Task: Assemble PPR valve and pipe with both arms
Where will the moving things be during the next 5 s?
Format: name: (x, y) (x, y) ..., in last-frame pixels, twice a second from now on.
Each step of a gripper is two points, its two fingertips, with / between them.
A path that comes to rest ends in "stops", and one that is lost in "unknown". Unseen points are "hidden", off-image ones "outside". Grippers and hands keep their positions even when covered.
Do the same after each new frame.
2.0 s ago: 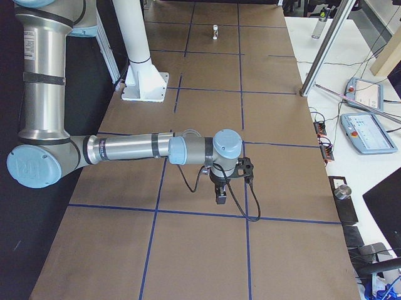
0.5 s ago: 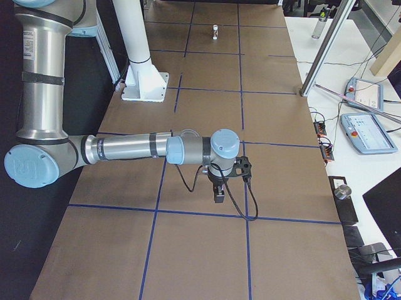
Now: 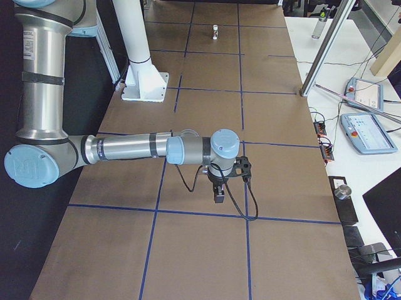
robot's left gripper: outside outside outside/(219, 4) (219, 11)/(217, 16) (217, 18)/(215, 24) (216, 21)/(213, 27) (216, 24)/(213, 30) (216, 25)/(214, 31) stops

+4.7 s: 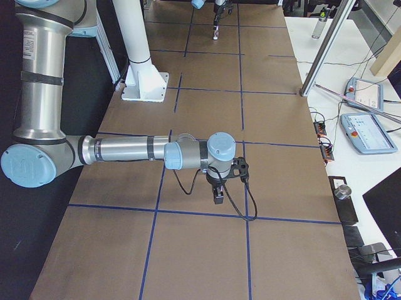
white PPR valve: (216, 32) (216, 42) (216, 51) (216, 60) (216, 69) (216, 78) (216, 84) stops
robot's left gripper: (217, 28)/(216, 31) (220, 28)/(219, 31) (217, 47)/(218, 49) (216, 66)/(216, 69) (217, 77)/(218, 80) (216, 79)/(217, 82) (216, 80)/(217, 83) (216, 76)/(218, 84) (216, 73)/(218, 81) (216, 62)/(218, 69) (216, 50)/(217, 56)
robot's right gripper: (213, 179)/(217, 200) (213, 179)/(216, 200) (213, 179)/(216, 200) (213, 179)/(216, 199) (212, 177)/(215, 198) (211, 176)/(214, 197) (210, 177)/(214, 197) (210, 177)/(214, 197) (211, 174)/(214, 194) (207, 160)/(209, 178) (207, 154)/(207, 171)

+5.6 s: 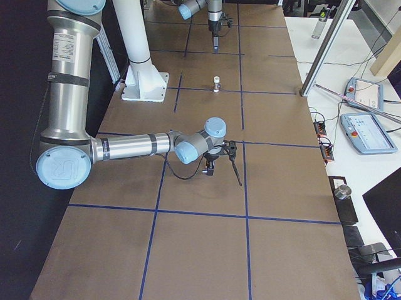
small metal pipe fitting: (206, 171) (206, 171) (206, 171) (209, 155) (212, 131) (217, 108) (221, 85) (220, 75) (217, 74) stops
robot's left gripper: (215, 47)/(216, 53) (215, 47)/(216, 53) (215, 47)/(216, 53) (215, 46)/(216, 53) (215, 43)/(215, 49) (215, 40)/(215, 47) stops
robot's right gripper: (209, 156)/(209, 173) (208, 161)/(207, 176) (207, 166)/(207, 172) (210, 156)/(210, 161) (214, 119)/(213, 124) (215, 86)/(214, 90) (222, 71)/(220, 74) (223, 69)/(221, 72) (218, 70)/(217, 73) stops

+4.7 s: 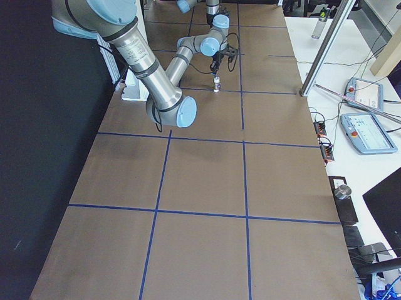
robot's left gripper: (214, 39)/(214, 46) (214, 39)/(214, 46) (214, 39)/(214, 46) (214, 39)/(214, 46) (214, 39)/(214, 46) (214, 39)/(213, 45) (213, 38)/(213, 44) (218, 32)/(216, 39) (224, 18)/(220, 25) (228, 2)/(223, 8) outside
robot's right gripper: (216, 71)/(215, 74) (217, 72)/(215, 75) (217, 72)/(215, 75) (217, 72)/(215, 75) (217, 72)/(215, 76) (219, 69)/(214, 77) (222, 71)/(216, 81) (226, 91)/(222, 103) (229, 123)/(229, 139) (227, 167)/(231, 187) (212, 197)/(216, 220)

